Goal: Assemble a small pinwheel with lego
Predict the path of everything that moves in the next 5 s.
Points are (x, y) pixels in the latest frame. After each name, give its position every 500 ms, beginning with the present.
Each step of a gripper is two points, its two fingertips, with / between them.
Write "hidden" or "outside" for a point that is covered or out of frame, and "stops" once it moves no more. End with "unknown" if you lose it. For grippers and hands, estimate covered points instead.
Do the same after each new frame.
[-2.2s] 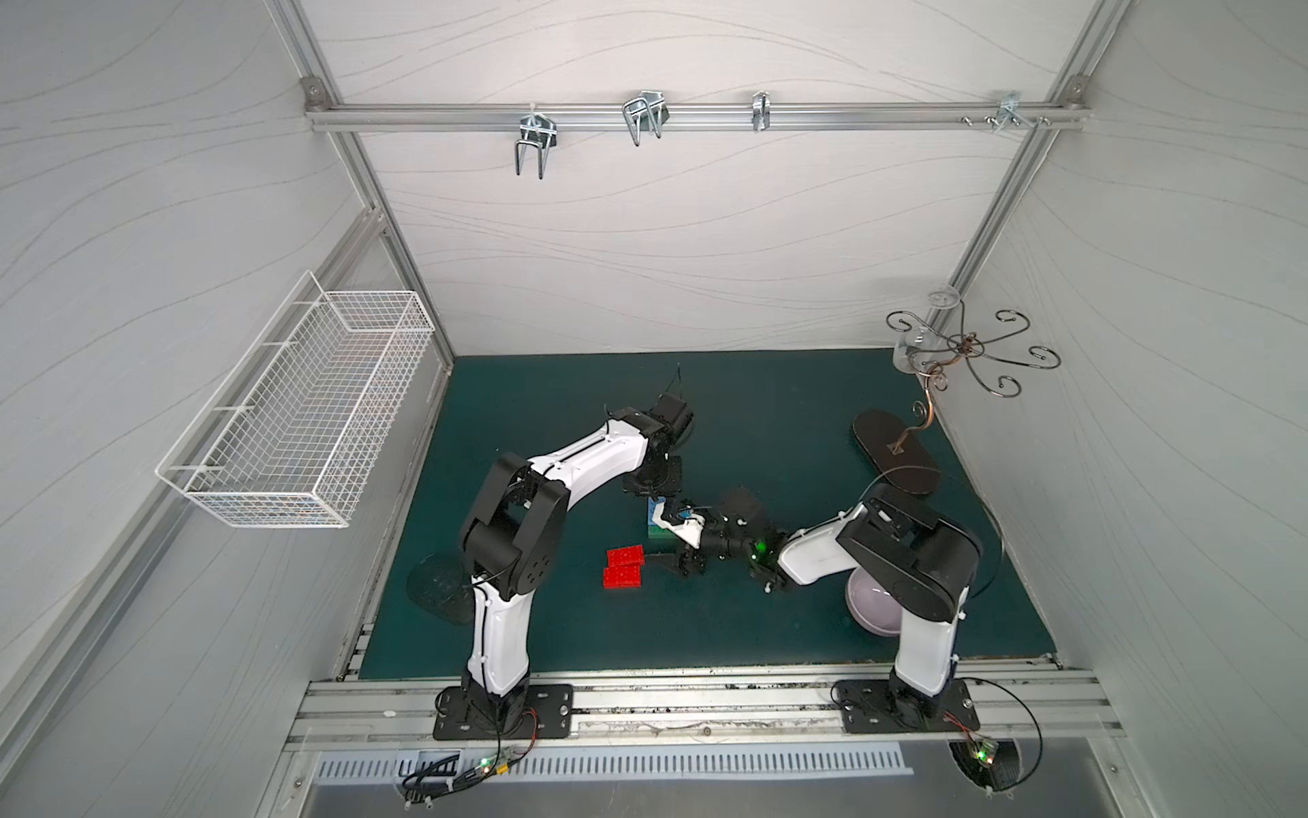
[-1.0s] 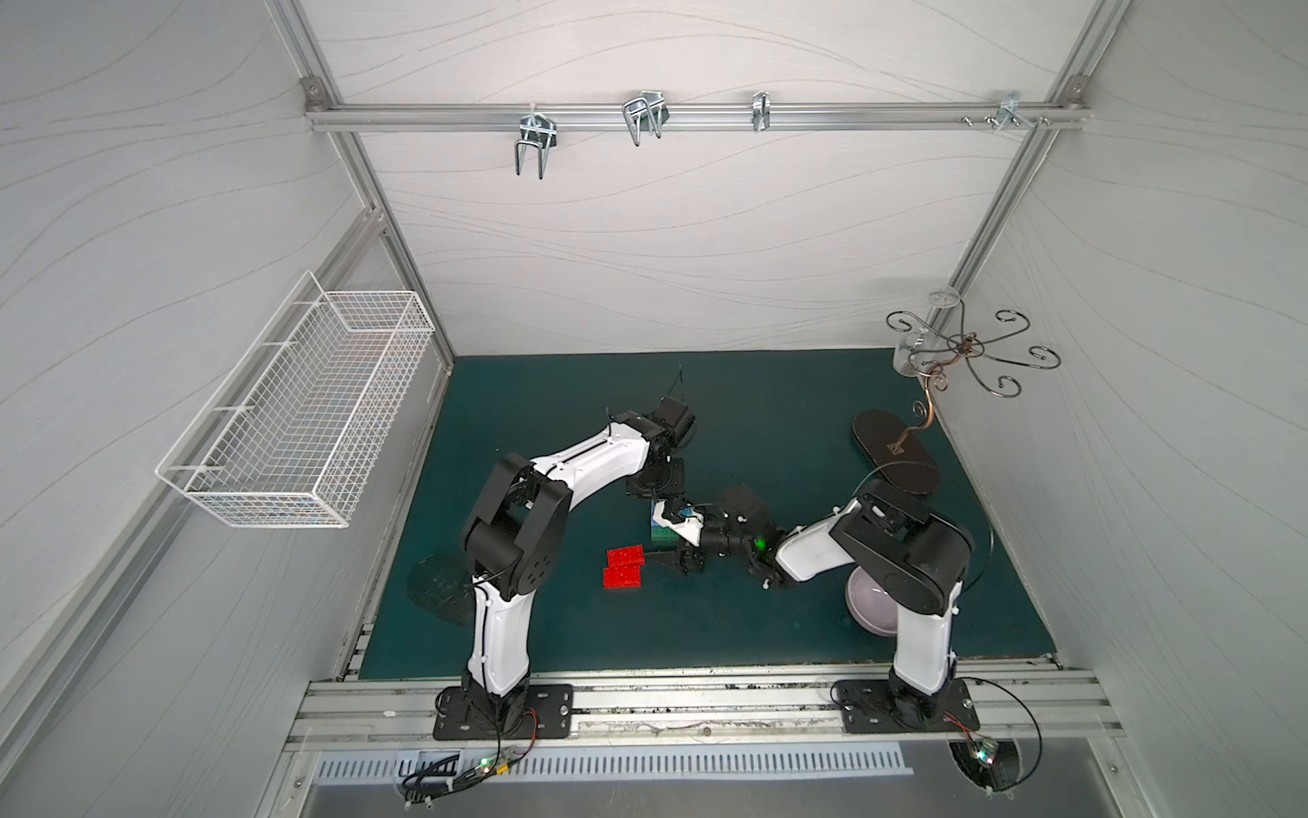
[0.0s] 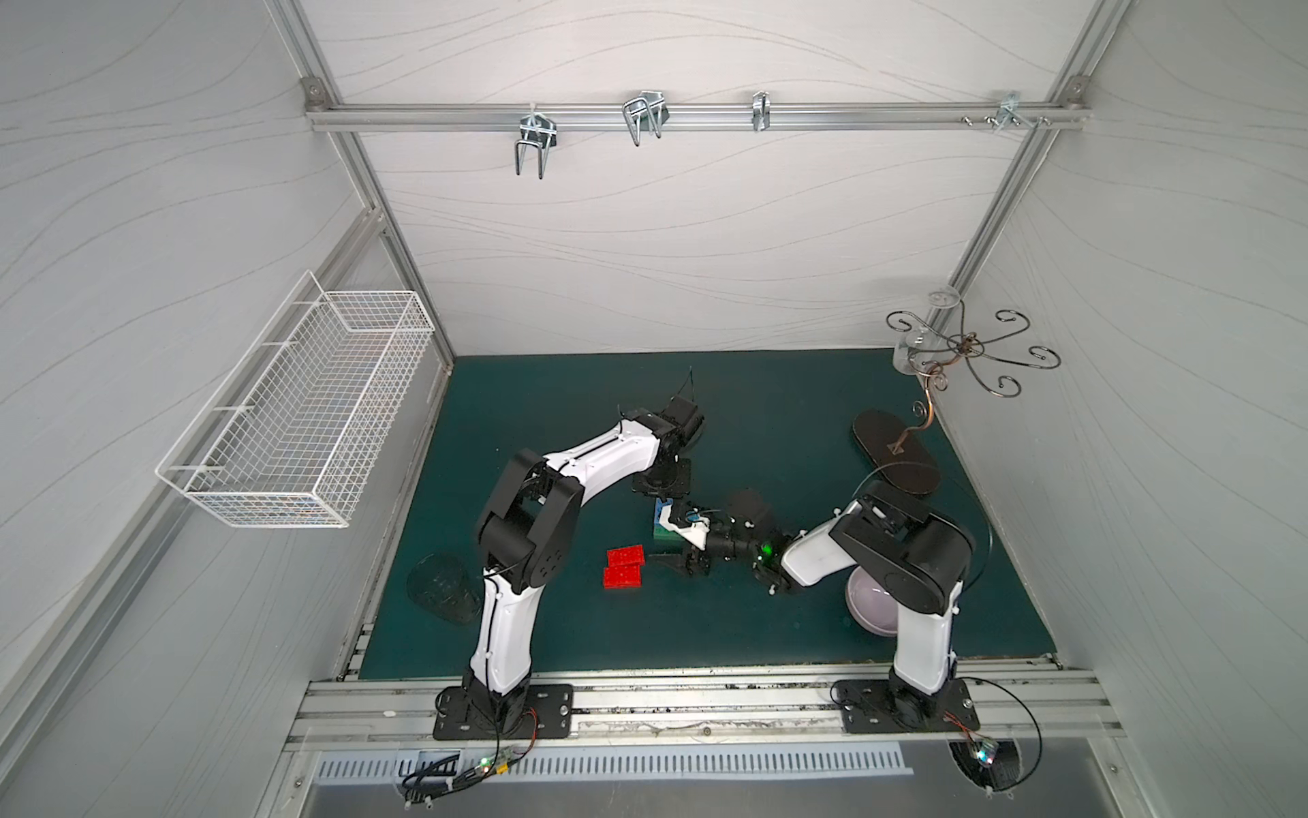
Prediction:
left gripper: (652, 499)/(672, 499) (650, 484)/(676, 480) (643, 492)/(672, 486) (624, 565)/(649, 559) (630, 573)/(655, 569) (638, 569)/(662, 566) (645, 578)/(670, 575) (619, 627)/(646, 617) (613, 624)/(641, 616) (615, 605)/(639, 590) (615, 577)/(636, 561)
right gripper: (650, 556)/(666, 530) (661, 560)/(672, 536) (676, 561)/(686, 539) (707, 555)/(723, 538) (713, 558)/(729, 540) (715, 558)/(730, 540) (716, 558)/(731, 540) (720, 559)/(736, 543) (721, 562)/(738, 546) (720, 562)/(736, 545) (707, 560)/(726, 542)

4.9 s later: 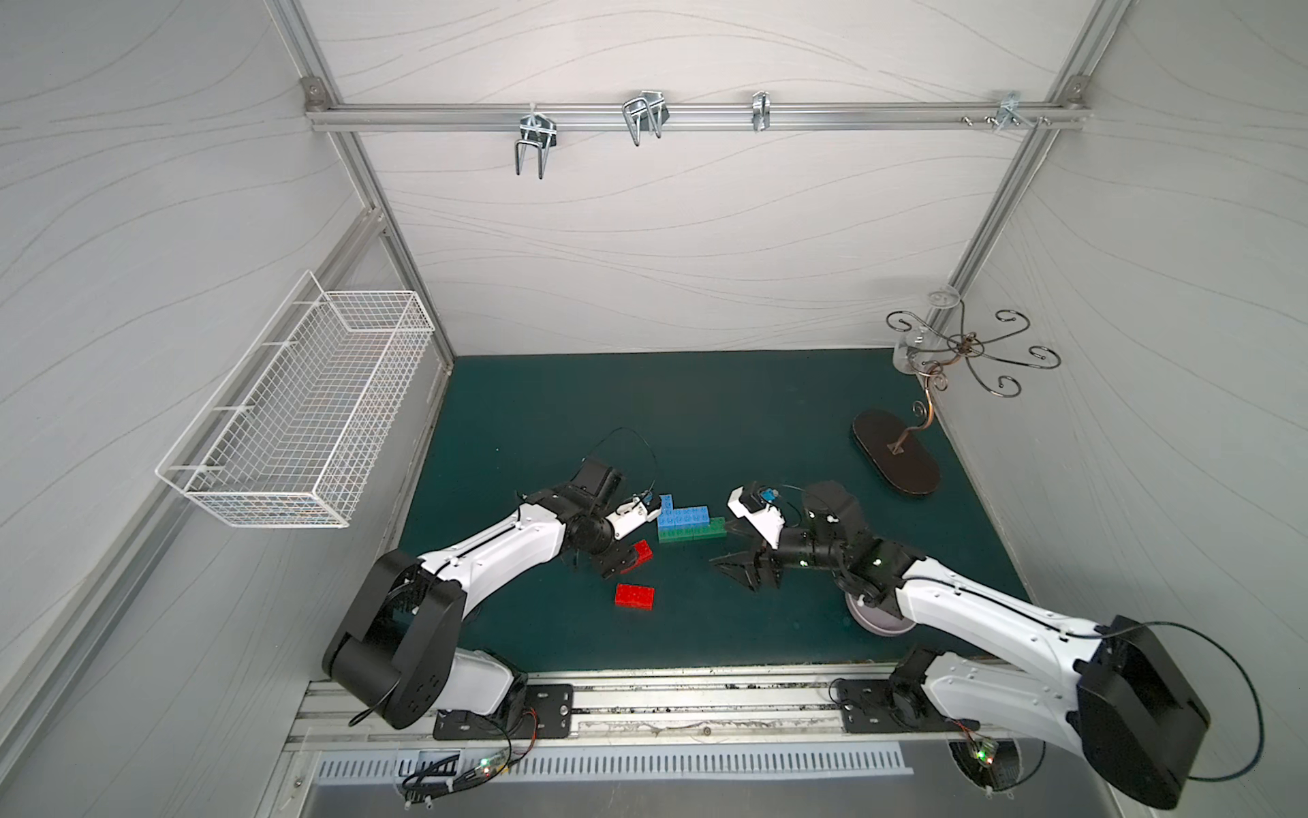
red lego brick: (636, 554) (636, 554) (636, 554) (636, 554) (638, 554) (645, 552) (659, 547) (664, 544) stops
left gripper: (615, 577)/(636, 560) (617, 582)/(638, 564) (617, 582)/(637, 564) (616, 581)/(636, 564) (617, 578)/(638, 563) (623, 572)/(644, 559) (633, 561)/(655, 550) (637, 556)/(660, 546) stops
right gripper: (707, 560)/(726, 542) (707, 558)/(726, 540) (710, 559)/(727, 541) (711, 562)/(729, 543) (714, 564)/(731, 545) (708, 569)/(724, 550) (691, 580)/(706, 560) (682, 583)/(696, 562) (675, 583)/(689, 561) stops

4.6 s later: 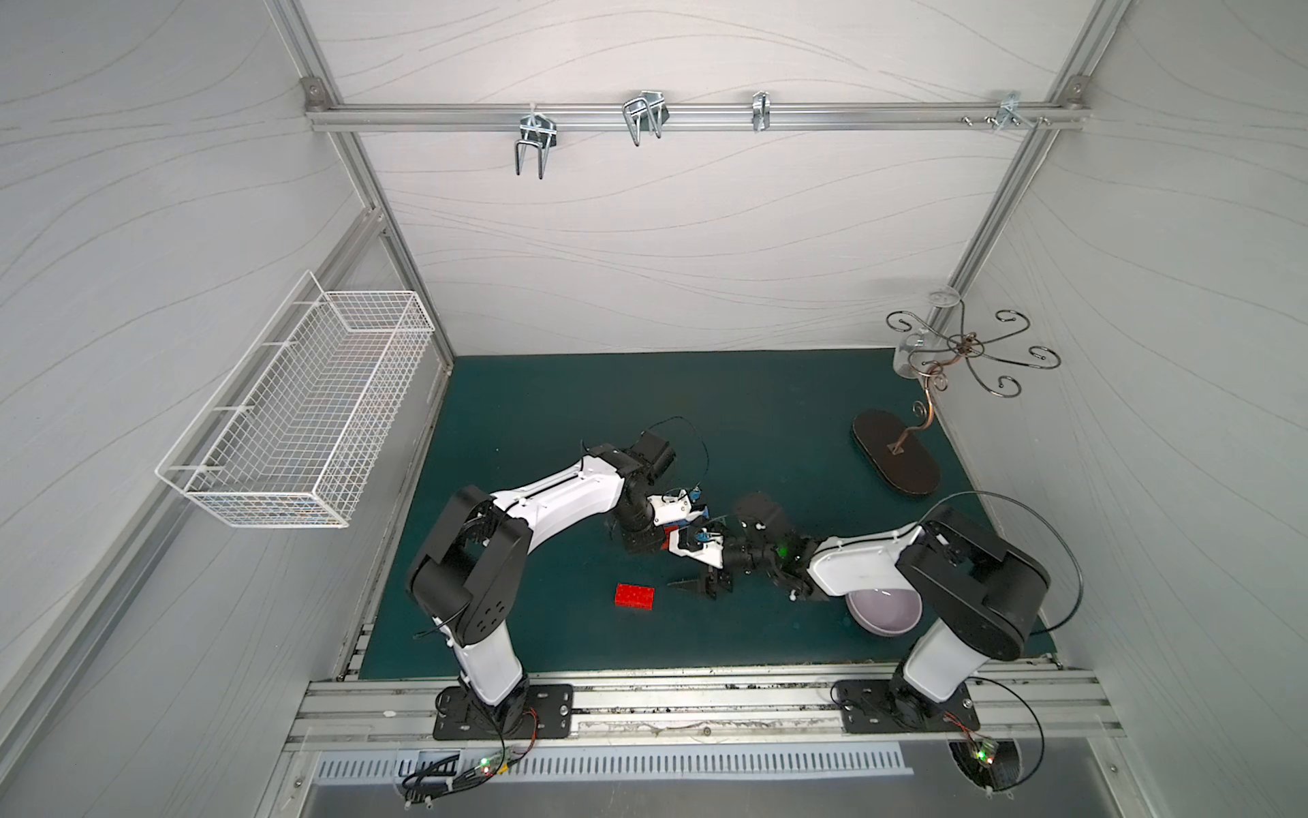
left gripper: (642, 550)/(666, 540) (641, 551)/(665, 540) (640, 552)/(664, 540) (642, 550)/(666, 540) (642, 550)/(666, 540) (642, 550)/(667, 540) (645, 552)/(668, 538) (647, 554)/(669, 539) (645, 553)/(664, 535) (621, 530)/(631, 503) (595, 556)/(604, 531)
right gripper: (666, 583)/(681, 560) (665, 584)/(680, 561) (664, 585)/(678, 562) (662, 581)/(676, 560) (663, 581)/(677, 560) (664, 580)/(678, 559) (661, 576)/(675, 556) (661, 573)/(674, 553) (663, 567)/(676, 546) (666, 572)/(681, 551) (657, 600)/(654, 573)

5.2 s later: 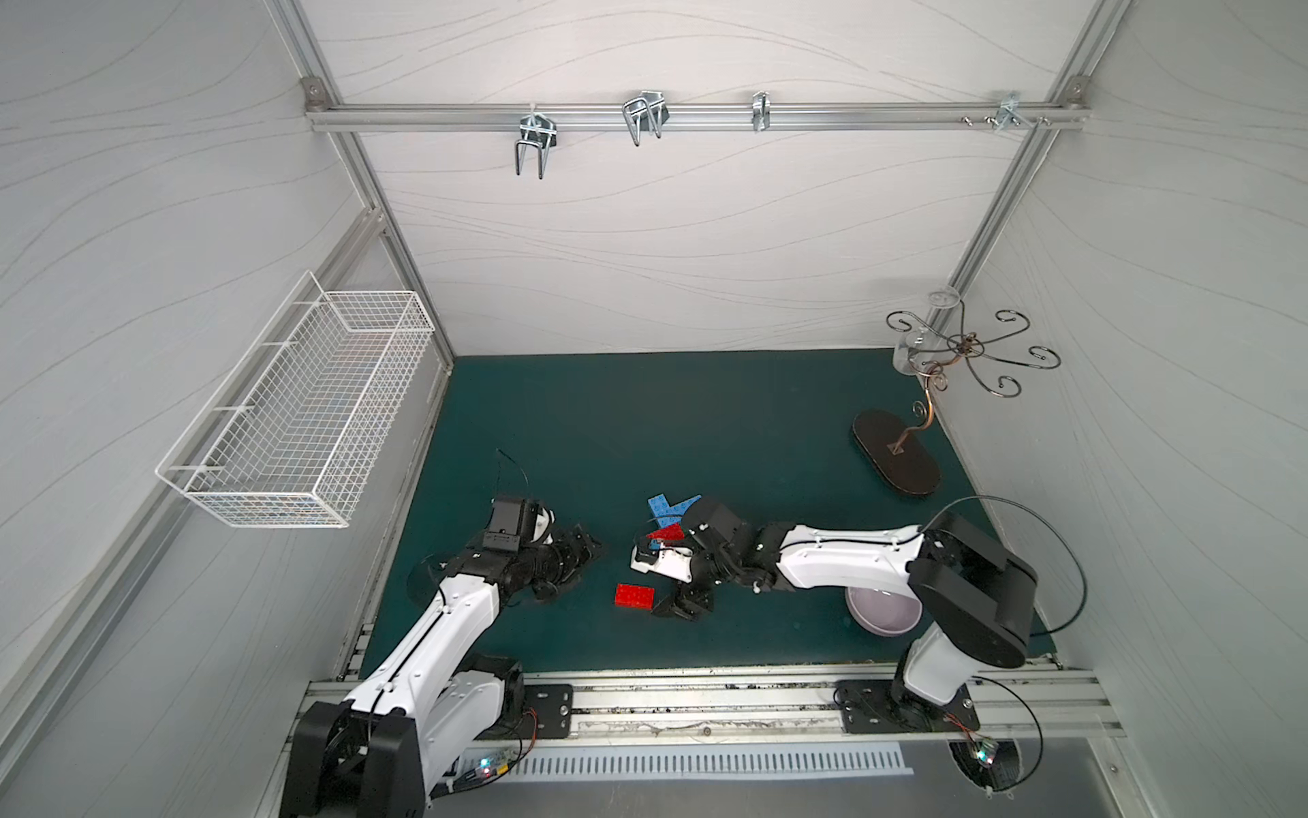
red lego brick: (634, 597) (634, 597) (634, 595) (644, 579) (678, 551) (706, 528) (699, 530) stops
left gripper: (585, 564)/(597, 540) (586, 564)/(601, 542) (588, 563)/(602, 541) (603, 550)/(615, 528) (633, 533)/(645, 511) (659, 520)/(672, 497) (669, 522)/(681, 502) stops
right gripper: (652, 611)/(640, 581) (639, 613)/(624, 581) (639, 610)/(625, 580) (652, 593)/(636, 565) (685, 568)/(670, 537) (712, 546)/(700, 514) (707, 548)/(693, 516) stops

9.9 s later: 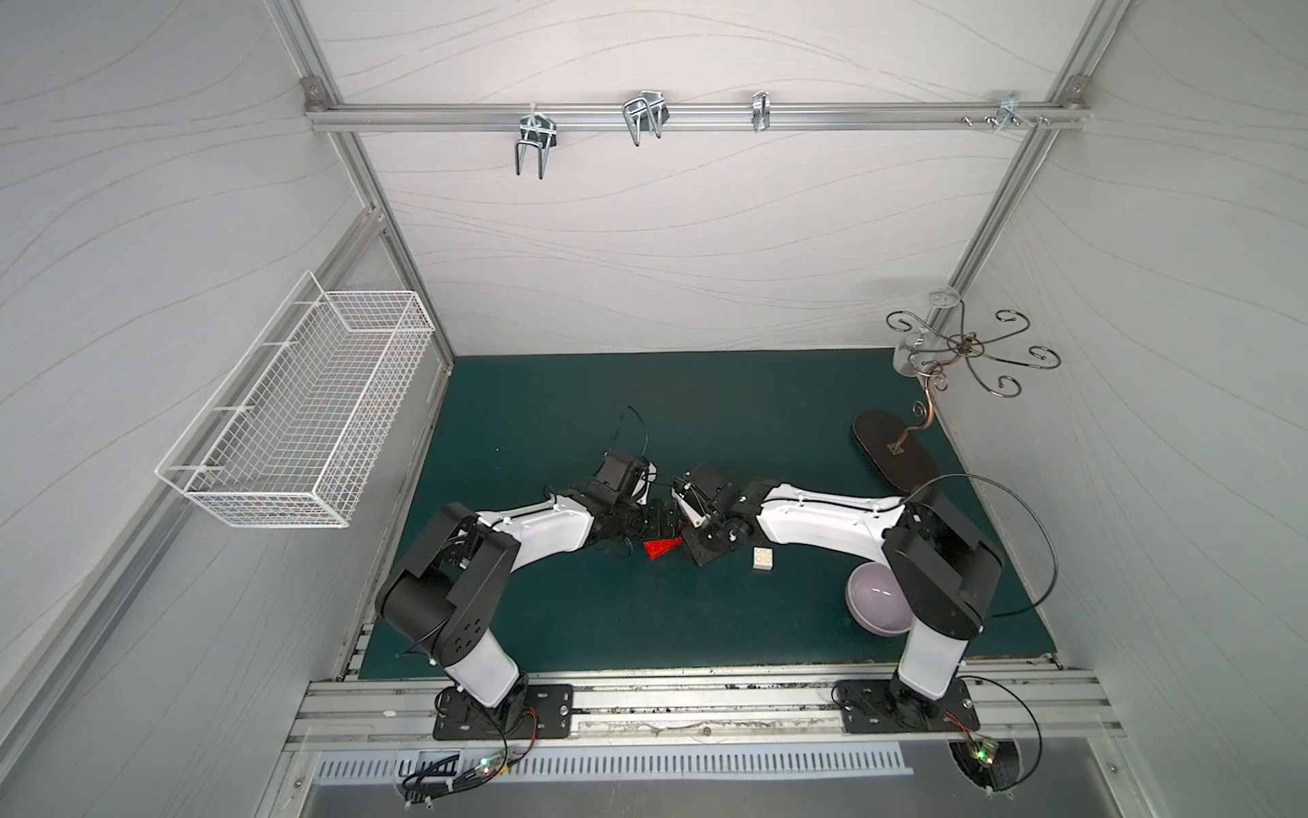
small white lego brick: (762, 558) (762, 558) (762, 558) (762, 558) (762, 558) (762, 558) (762, 558) (747, 552) (715, 538) (683, 524) (672, 519)
left gripper: (670, 536)/(681, 513) (672, 534)/(683, 513) (672, 534)/(683, 513) (669, 530)/(681, 508) (668, 524)/(679, 502) (661, 521)/(670, 500) (651, 532)/(658, 509) (642, 540)/(650, 515) (633, 535)/(644, 509) (624, 531)/(639, 503) (621, 530)/(638, 501)
right gripper: (691, 550)/(679, 517) (693, 550)/(681, 517) (693, 550)/(681, 517) (691, 548)/(679, 516) (709, 549)/(697, 519) (739, 545)/(732, 517) (755, 558)/(753, 532) (745, 563)/(743, 540) (715, 547)/(711, 526) (686, 531)/(679, 512) (676, 524)/(668, 505)

